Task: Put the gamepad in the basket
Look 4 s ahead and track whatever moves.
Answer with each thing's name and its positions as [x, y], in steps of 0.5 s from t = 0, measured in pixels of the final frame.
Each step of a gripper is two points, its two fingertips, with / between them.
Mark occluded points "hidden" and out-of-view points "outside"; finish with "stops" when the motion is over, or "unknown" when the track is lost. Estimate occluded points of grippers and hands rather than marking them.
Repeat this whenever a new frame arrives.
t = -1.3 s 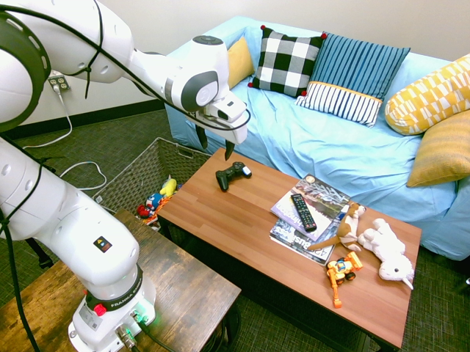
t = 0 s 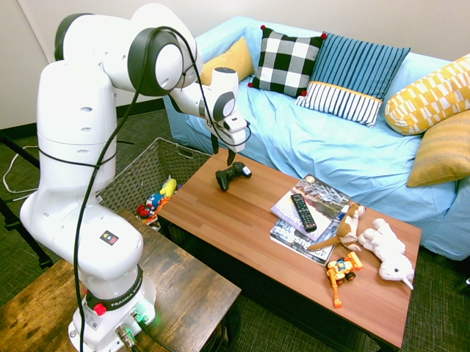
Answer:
black gamepad: [233, 175] [233, 175] [233, 175] [233, 175] [231, 167] [220, 156] [191, 160] [162, 164] [157, 171]
robot gripper: [216, 154]/[229, 165] [223, 161]/[237, 171] [225, 171]/[238, 180] [225, 173]/[236, 180] [224, 166]/[233, 172] [212, 155]/[222, 161] [184, 160]/[193, 165] [155, 164]/[164, 168] [150, 168]/[162, 174]

